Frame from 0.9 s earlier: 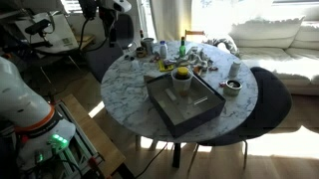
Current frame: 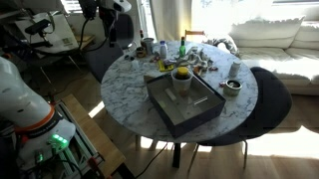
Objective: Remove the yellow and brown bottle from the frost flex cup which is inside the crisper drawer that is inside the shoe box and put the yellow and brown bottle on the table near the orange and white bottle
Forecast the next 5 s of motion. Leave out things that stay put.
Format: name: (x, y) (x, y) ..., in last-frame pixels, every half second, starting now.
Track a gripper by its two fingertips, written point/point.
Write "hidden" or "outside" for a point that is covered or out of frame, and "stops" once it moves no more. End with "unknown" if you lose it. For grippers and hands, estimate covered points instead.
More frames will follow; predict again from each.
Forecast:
yellow and brown bottle: (183, 82) (183, 82) (183, 82) (183, 82) (183, 82) (183, 82) (183, 82) (183, 82) (183, 82) (182, 78) (181, 67)
gripper: (112, 47)/(107, 38) (126, 46)/(122, 35) (146, 50)/(144, 38) (160, 59)/(161, 47) (170, 67)/(172, 55) (178, 71)/(180, 60) (180, 74)/(182, 63) (181, 77)/(183, 66) (181, 77)/(183, 70) (180, 72)/(182, 66) (180, 62)/(182, 56)

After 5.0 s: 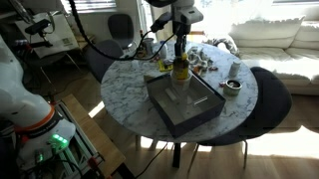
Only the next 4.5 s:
yellow and brown bottle: (181, 67) (187, 54) (189, 49) (194, 49) (205, 53) (208, 64) (210, 71) (212, 72) (217, 73) (225, 73)
gripper: (180, 62)/(182, 56) (186, 45)/(188, 39) (188, 39)/(190, 33) (192, 39)/(194, 32) (205, 44)/(207, 37) (211, 59)/(213, 52) (210, 65)/(214, 59) (211, 67)/(216, 61) (203, 55)/(210, 47) (194, 42)/(196, 36)

